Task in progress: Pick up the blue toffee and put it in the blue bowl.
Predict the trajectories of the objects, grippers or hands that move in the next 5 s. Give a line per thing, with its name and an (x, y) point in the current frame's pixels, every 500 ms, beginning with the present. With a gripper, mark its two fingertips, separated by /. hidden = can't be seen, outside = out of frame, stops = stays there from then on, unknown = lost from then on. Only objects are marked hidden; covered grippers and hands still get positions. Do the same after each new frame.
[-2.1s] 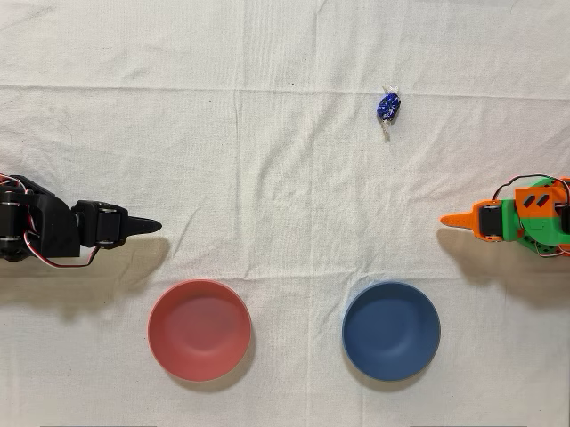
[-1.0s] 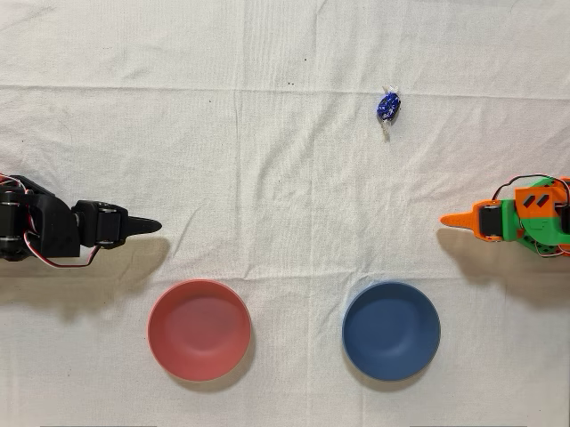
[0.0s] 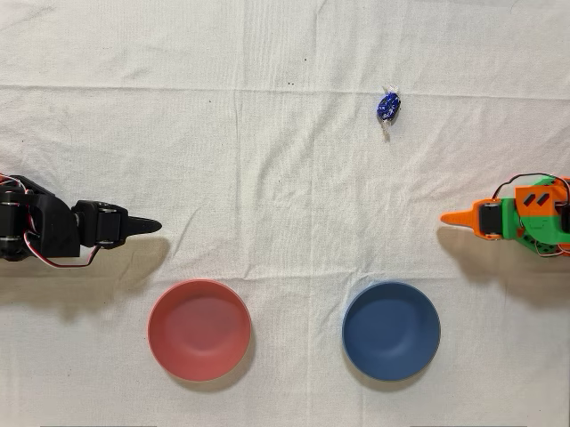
gripper: (431, 221)/(431, 221) (432, 213)/(432, 213) (433, 195)/(433, 195) (425, 138)/(425, 138) (428, 103)/(429, 104) (414, 98)/(425, 117) (408, 90)/(425, 110) (392, 95)/(414, 119) (381, 99)/(403, 120) (375, 101)/(397, 121) (370, 104)/(390, 122)

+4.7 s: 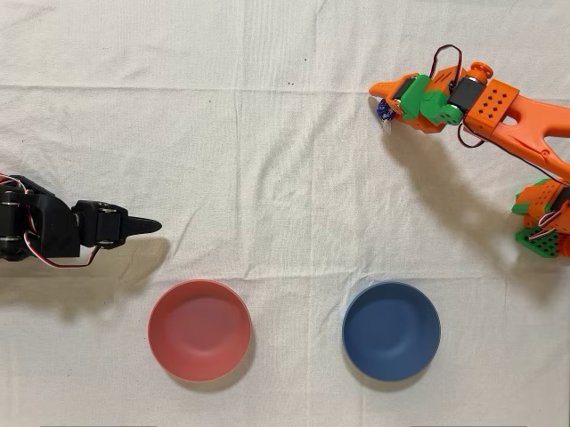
blue wrapped toffee: (388, 108) (388, 108) (389, 109) (401, 107) (424, 131) (422, 246) (418, 308) (406, 327) (387, 323) (379, 321) (379, 321)
gripper: (374, 101)/(395, 120) (369, 106)/(382, 116) (369, 105)/(378, 111) (382, 101)/(390, 107) (402, 131)/(410, 133) (410, 254)/(415, 249) (405, 340)/(412, 332) (397, 352)/(406, 344) (388, 352)/(407, 335) (393, 341)/(427, 314) (410, 308)/(412, 306)

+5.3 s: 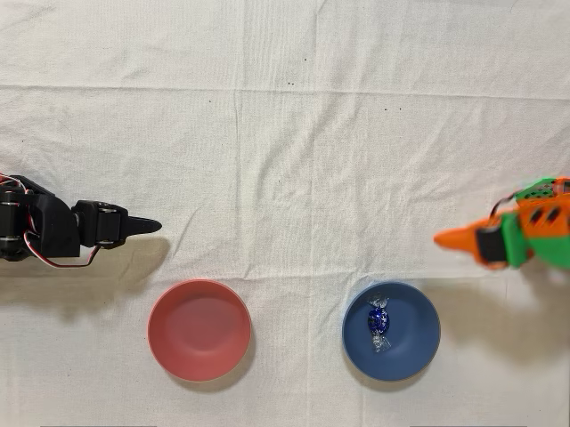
gripper: (422, 252)/(422, 252) (442, 220)/(442, 220) (432, 217)/(432, 217) (428, 222)/(428, 222) stops

